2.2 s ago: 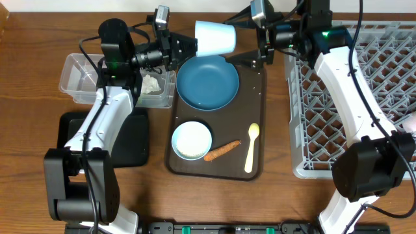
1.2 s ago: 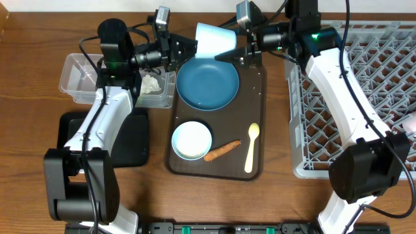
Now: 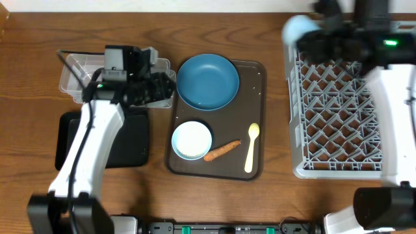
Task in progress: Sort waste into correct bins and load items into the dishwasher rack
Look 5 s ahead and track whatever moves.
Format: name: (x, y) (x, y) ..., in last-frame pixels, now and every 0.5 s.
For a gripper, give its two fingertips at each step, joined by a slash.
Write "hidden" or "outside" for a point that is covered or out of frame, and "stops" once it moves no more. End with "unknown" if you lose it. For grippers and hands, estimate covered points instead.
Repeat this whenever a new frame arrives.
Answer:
light blue cup: (302, 33) (384, 79) (398, 107) (393, 114) (388, 116) (385, 118) stops
dark blue plate: (207, 82) (207, 82) (207, 82) (207, 82) (207, 82) (207, 82) (207, 82) (207, 82) (208, 82) (238, 58) (305, 29)
robot's left gripper: (163, 87)/(174, 85) (145, 87)/(159, 85) (144, 88)/(159, 85) (144, 88)/(159, 85) (144, 88)/(159, 85) (144, 89)/(159, 87) (127, 98)/(143, 94) stops
robot's right gripper: (303, 45)/(323, 39) (388, 84)/(410, 92) (393, 103)/(412, 115) (386, 106)/(409, 120) (378, 103)/(406, 121) (310, 57)/(332, 62) (227, 57)/(254, 48) (233, 74)/(241, 72) (237, 78)/(239, 78) (248, 66)/(248, 66) outside

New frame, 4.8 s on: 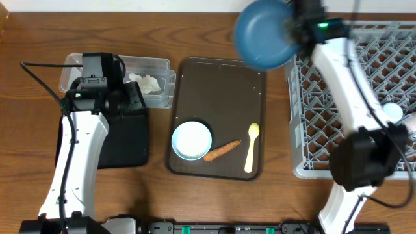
dark blue plate: (266, 34) (364, 22) (406, 49) hidden (410, 60) hidden hidden (396, 60) (367, 64) stops
robot's right gripper: (311, 20)/(311, 20) outside outside outside outside outside (413, 65)/outside (384, 49)/(415, 51) (349, 43)/(377, 45) (286, 58)/(310, 54) (238, 116)/(259, 111)

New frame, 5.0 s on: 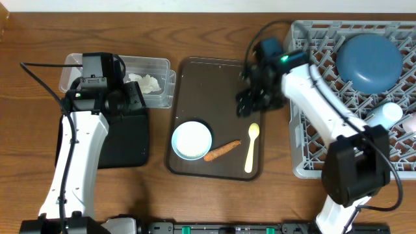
yellow spoon: (252, 147) (252, 147) (252, 147) (252, 147) (251, 148) (250, 148) (250, 148) (251, 148) (251, 144) (258, 120) (292, 102)
robot's right gripper: (238, 116)/(259, 111) (240, 127)/(262, 124) (240, 125)/(262, 123) (238, 130)/(260, 127) (239, 133)/(255, 131) (240, 132)/(253, 131) (240, 132)/(253, 131) (243, 132)/(253, 131) (244, 132)/(253, 131) (249, 98)/(257, 96) (294, 80)/(303, 80)

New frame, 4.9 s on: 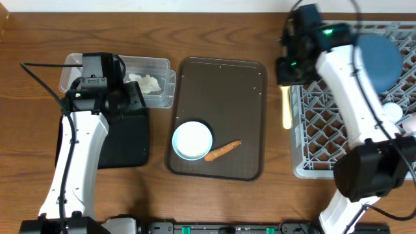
yellow spoon: (286, 101) (316, 106) (306, 110) stops
light blue bowl: (192, 140) (192, 140) (192, 140) (192, 140) (192, 140) (192, 140) (192, 140) (194, 139) (191, 135) (189, 128) (181, 122)
white rice: (192, 139) (192, 139) (192, 139) (192, 139) (192, 139) (192, 139) (192, 139) (194, 138) (191, 134) (189, 129) (181, 123)
robot's left gripper: (124, 100)/(142, 95) (124, 100)/(142, 95) (124, 100)/(142, 95) (124, 100)/(142, 95) (134, 100)/(151, 97) (178, 112)/(195, 112) (201, 128)/(218, 129) (212, 136)/(221, 137) (210, 131)/(213, 131) (209, 131)/(210, 131) (200, 122)/(201, 122)
robot's right gripper: (282, 81)/(291, 80) (311, 87)/(319, 87) (303, 93)/(316, 93) (291, 85)/(308, 84) (245, 92)/(265, 81) (250, 88)/(272, 79) (265, 81)/(290, 75) stops

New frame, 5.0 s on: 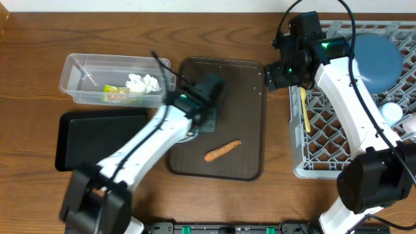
light blue bowl: (181, 122) (142, 119) (120, 121) (114, 117) (112, 108) stops
white rice: (181, 123) (142, 121) (118, 127) (111, 134) stops
robot's left gripper: (200, 122)/(201, 122) (155, 106)/(156, 106) (121, 106)/(121, 105) (109, 107)/(109, 106) (109, 103)/(109, 103) (109, 103)/(109, 103) (112, 109)/(112, 109) (111, 106)/(111, 106) stops

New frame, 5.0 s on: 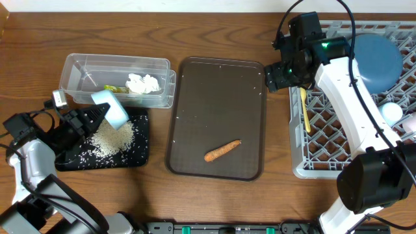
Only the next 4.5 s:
light blue bowl: (110, 109) (126, 109) (173, 89) (216, 94) (237, 101) (240, 104) (242, 107) (240, 108) stops
robot's left gripper: (108, 105)/(108, 105) (128, 104)/(128, 104) (190, 87)/(191, 88) (233, 95)/(234, 95) (228, 106)/(236, 108) (181, 105)/(193, 104) (165, 107)/(178, 105) stops
robot's right gripper: (267, 82)/(292, 77) (267, 82)/(292, 76) (282, 76)/(308, 74) (286, 77)/(312, 76) (283, 74)/(312, 74) (263, 70)/(289, 67) (250, 97)/(269, 94) (250, 109)/(259, 108) (255, 109)/(256, 109) (257, 109)/(257, 109)

